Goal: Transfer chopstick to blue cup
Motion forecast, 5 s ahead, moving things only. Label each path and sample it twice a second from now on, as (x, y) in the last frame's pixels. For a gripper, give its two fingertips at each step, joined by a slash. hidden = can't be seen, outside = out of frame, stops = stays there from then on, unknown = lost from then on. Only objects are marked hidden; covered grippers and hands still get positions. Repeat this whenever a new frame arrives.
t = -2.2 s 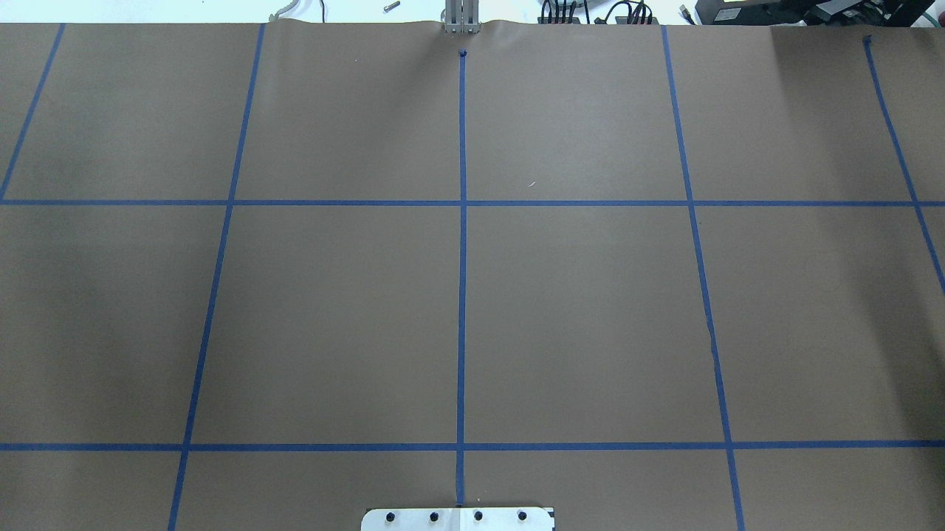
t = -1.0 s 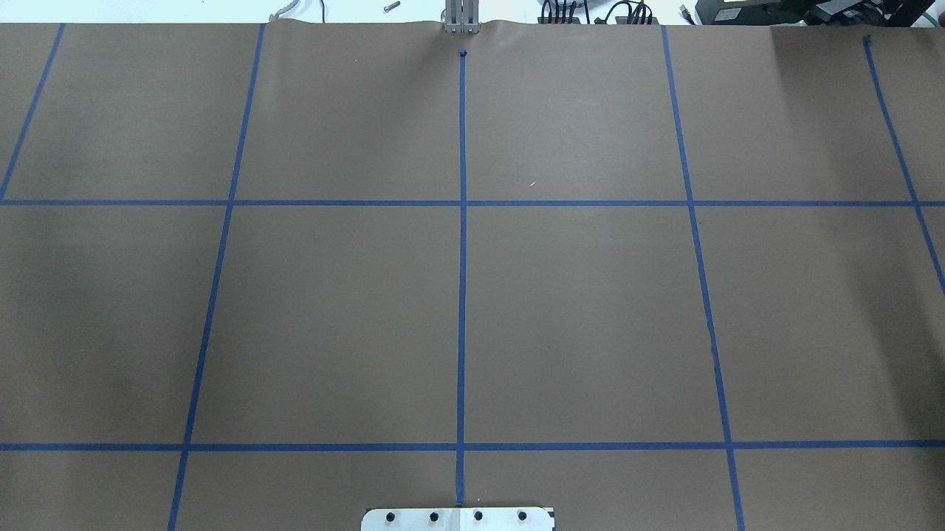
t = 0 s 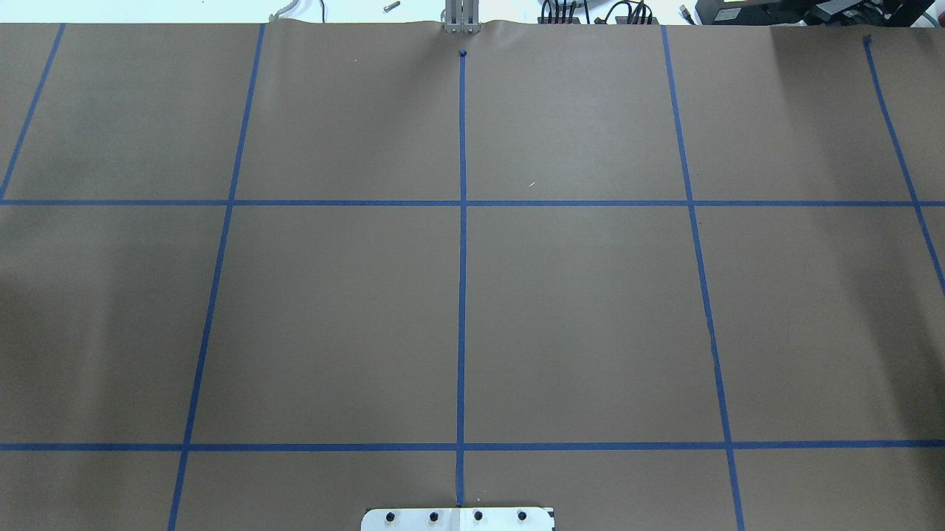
light blue cup: hidden hidden (229, 140) (349, 167) (448, 187) (461, 204) (458, 211) stops
robot's left gripper: outside outside (101, 118)/(103, 118) (327, 161)/(330, 161) (424, 178)/(427, 178) (434, 195)/(439, 194) (434, 203)/(445, 202) (364, 182)/(417, 175) (234, 168)/(294, 160) (167, 163)/(227, 161) (170, 160)/(231, 158)
robot's right gripper: outside outside outside (941, 214)/outside (937, 209)/outside (937, 209)/outside (936, 208)/outside (937, 207)/outside outside outside outside

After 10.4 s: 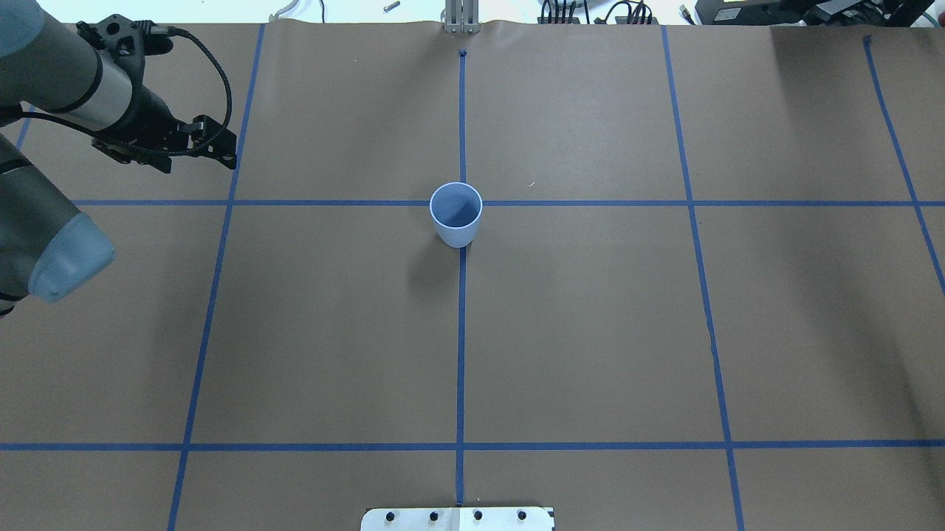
pink chopstick: hidden (774, 88) (605, 100) (514, 132) (488, 158) (479, 174) (477, 187) (479, 194) (479, 206) (478, 217) (478, 217)
robot's left gripper: (169, 167)/(230, 164) (153, 170)/(213, 171) (147, 174)/(206, 177) (152, 173)/(209, 176) (152, 174)/(209, 176) (153, 174)/(210, 177) (153, 174)/(210, 177) (153, 174)/(210, 177) (152, 175)/(209, 177) (151, 175)/(208, 178) (139, 164)/(196, 167)
robot's right gripper: outside (838, 77)/(845, 78) (623, 84)/(629, 85) (533, 114)/(539, 116) (499, 148)/(506, 150) (490, 158)/(496, 160) (489, 171)/(495, 173) (489, 177)/(495, 178) (487, 181)/(495, 183) (476, 155)/(534, 169) (637, 97)/(697, 111)

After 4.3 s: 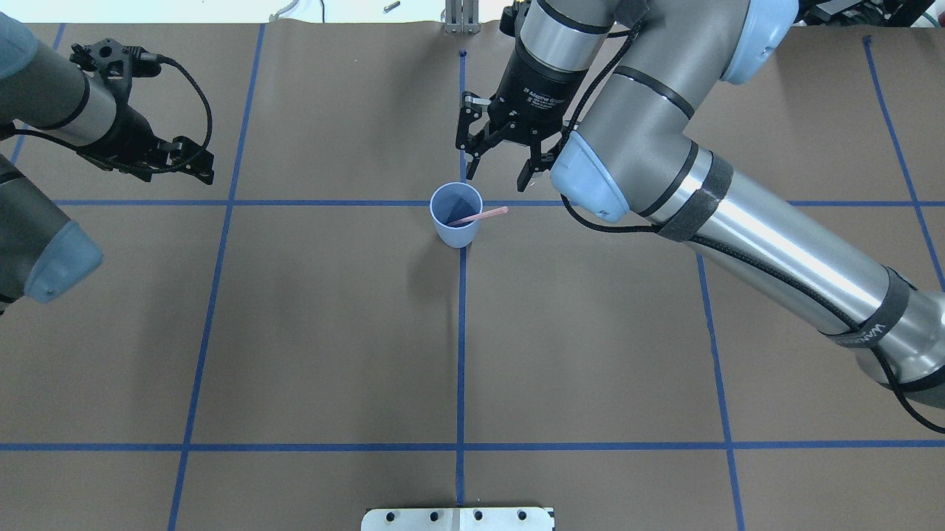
robot's left gripper: (152, 175)/(208, 178) (147, 171)/(204, 174) (116, 152)/(174, 157) (40, 144)/(97, 154) outside/(9, 147) outside outside outside outside outside outside
robot's right gripper: (473, 176)/(510, 185) (550, 117)/(613, 135) (747, 100)/(803, 102) (894, 150)/outside outside outside outside outside outside outside outside

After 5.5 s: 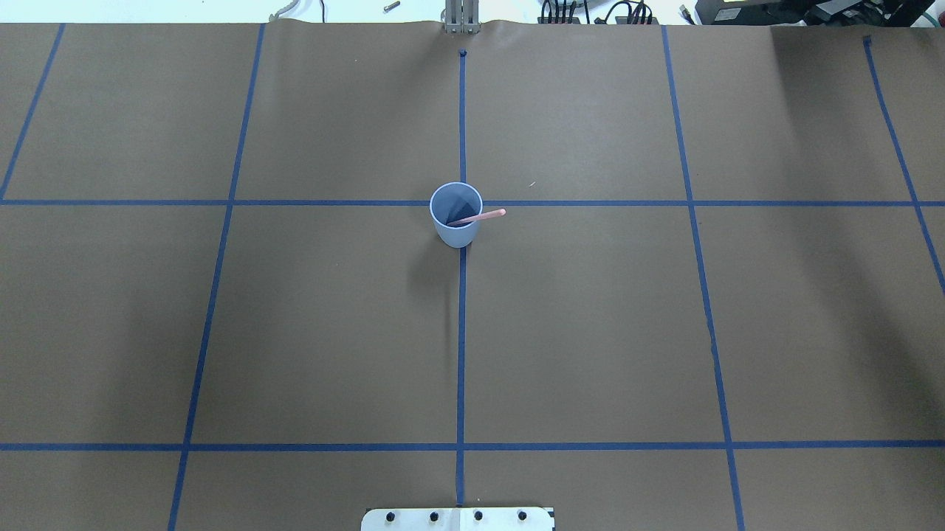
grey reacher grabber tool: (286, 7) (286, 7) (286, 7) (286, 7) (286, 7) (286, 7) (286, 7) hidden hidden hidden (514, 100)

